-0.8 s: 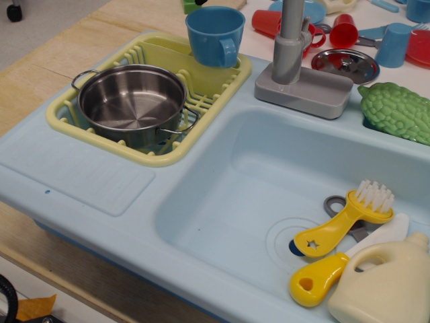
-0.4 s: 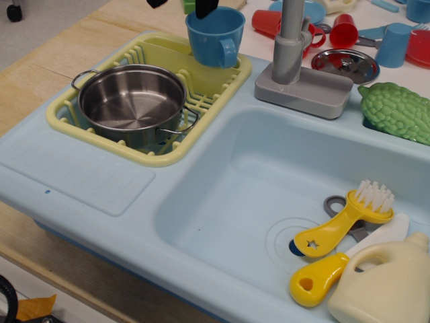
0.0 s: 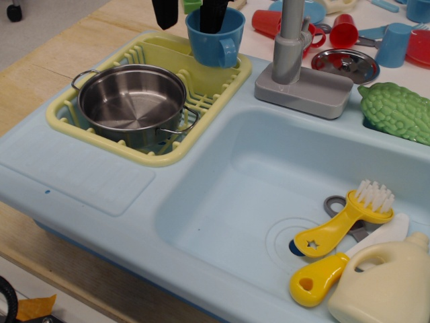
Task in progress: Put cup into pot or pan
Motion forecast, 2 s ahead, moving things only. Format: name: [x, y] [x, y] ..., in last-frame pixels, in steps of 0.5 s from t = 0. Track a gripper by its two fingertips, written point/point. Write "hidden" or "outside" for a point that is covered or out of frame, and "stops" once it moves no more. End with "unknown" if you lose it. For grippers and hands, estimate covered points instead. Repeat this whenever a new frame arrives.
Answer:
blue cup with handle: [216, 37] [215, 35] [177, 7] [151, 58] [136, 89]
black robot gripper: [167, 28]/[209, 38] [180, 43]/[197, 47] [140, 17]/[153, 20] [114, 44]/[131, 46] [99, 61]/[118, 63]

